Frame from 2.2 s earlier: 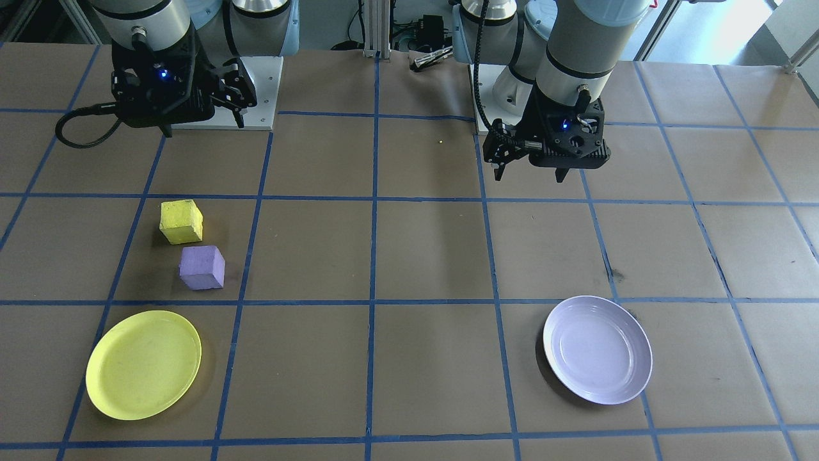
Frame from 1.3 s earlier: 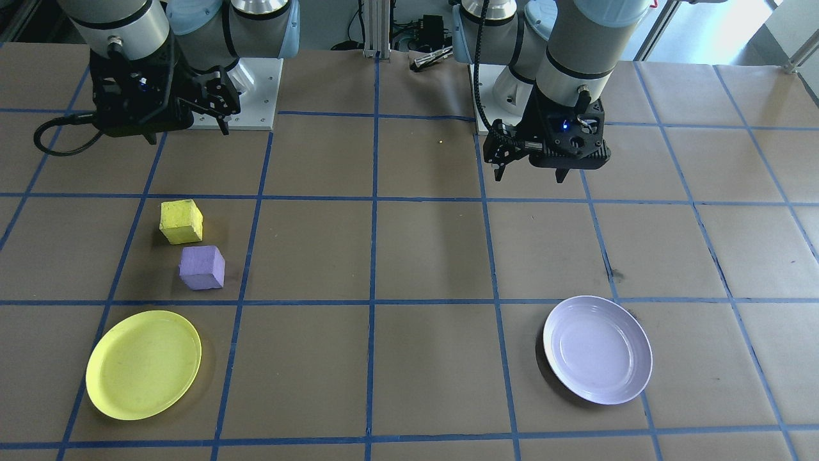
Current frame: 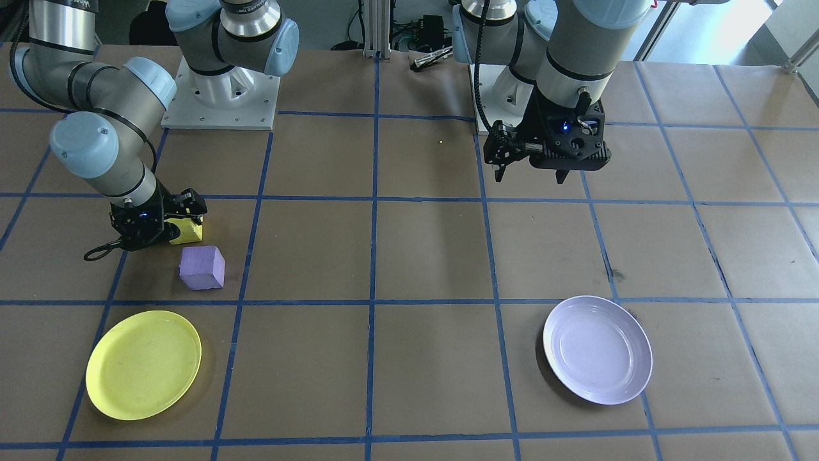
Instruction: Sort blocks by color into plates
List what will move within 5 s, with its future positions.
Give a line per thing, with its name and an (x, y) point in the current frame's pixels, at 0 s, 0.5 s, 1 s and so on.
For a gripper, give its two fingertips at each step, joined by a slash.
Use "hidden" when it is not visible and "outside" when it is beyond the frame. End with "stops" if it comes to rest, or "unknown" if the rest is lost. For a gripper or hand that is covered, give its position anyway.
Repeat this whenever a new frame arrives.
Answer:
yellow block: (182, 222) (151, 252) (120, 283) (128, 330) (142, 353) stops
purple block: (202, 268) (202, 268) (202, 268) (202, 268) (202, 268) (202, 268) (202, 268) (202, 268) (202, 268) (204, 268) (232, 265)
left gripper: (201, 219)/(161, 232) (171, 250)/(130, 266) (141, 280)/(98, 301) (148, 324)/(109, 350) (169, 326)/(131, 355) (182, 295)/(139, 326) (195, 264)/(148, 297) (203, 264)/(158, 292) (210, 265)/(167, 288) (218, 266)/(178, 284) (249, 262)/(209, 278)

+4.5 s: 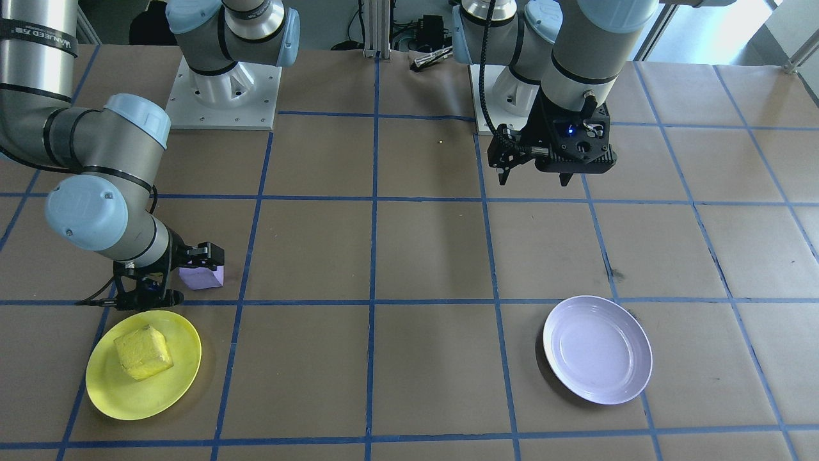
purple block: (202, 268) (231, 265) (259, 263) (295, 259) (398, 238) (411, 238) (412, 240) stops
left gripper: (216, 266)/(177, 284) (247, 262)/(207, 278) (278, 258)/(238, 272) (316, 252)/(276, 264) (418, 236)/(379, 241) (408, 231)/(364, 239) (383, 228)/(334, 240) (313, 200)/(255, 208) (226, 162)/(159, 162) (214, 140)/(145, 138) (220, 131)/(151, 130)
right gripper: (502, 184)/(564, 186) (502, 184)/(564, 186) (503, 184)/(564, 186) (503, 184)/(565, 186) (508, 184)/(570, 185) (500, 189)/(561, 186) (491, 193)/(551, 189) (451, 212)/(507, 213) (398, 236)/(450, 245) (389, 242)/(438, 252) (391, 248)/(436, 259)

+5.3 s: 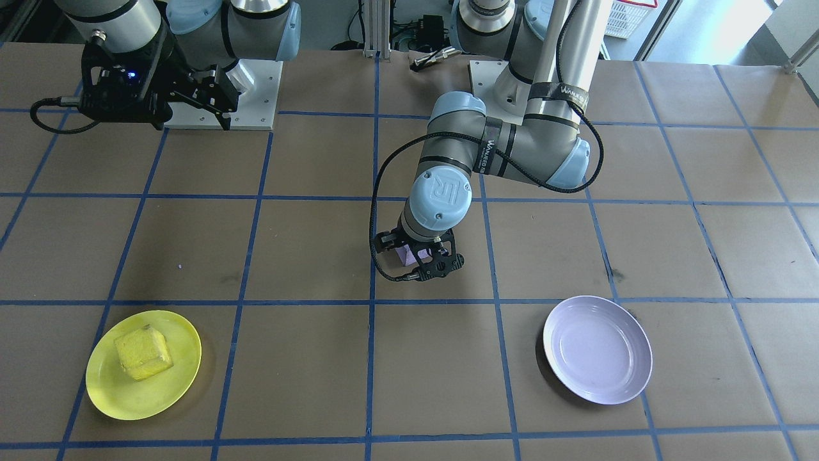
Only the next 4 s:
purple block: (415, 248) (424, 245) (475, 270) (537, 303) (598, 336) (594, 345) (582, 352) stops
right gripper: (393, 252)/(436, 262) (403, 246)/(446, 257) (456, 268)/(499, 283) (519, 298)/(564, 317) (583, 327)/(629, 351) (589, 325)/(640, 355) (587, 319)/(643, 355) (558, 259)/(621, 278) (529, 197)/(598, 199)

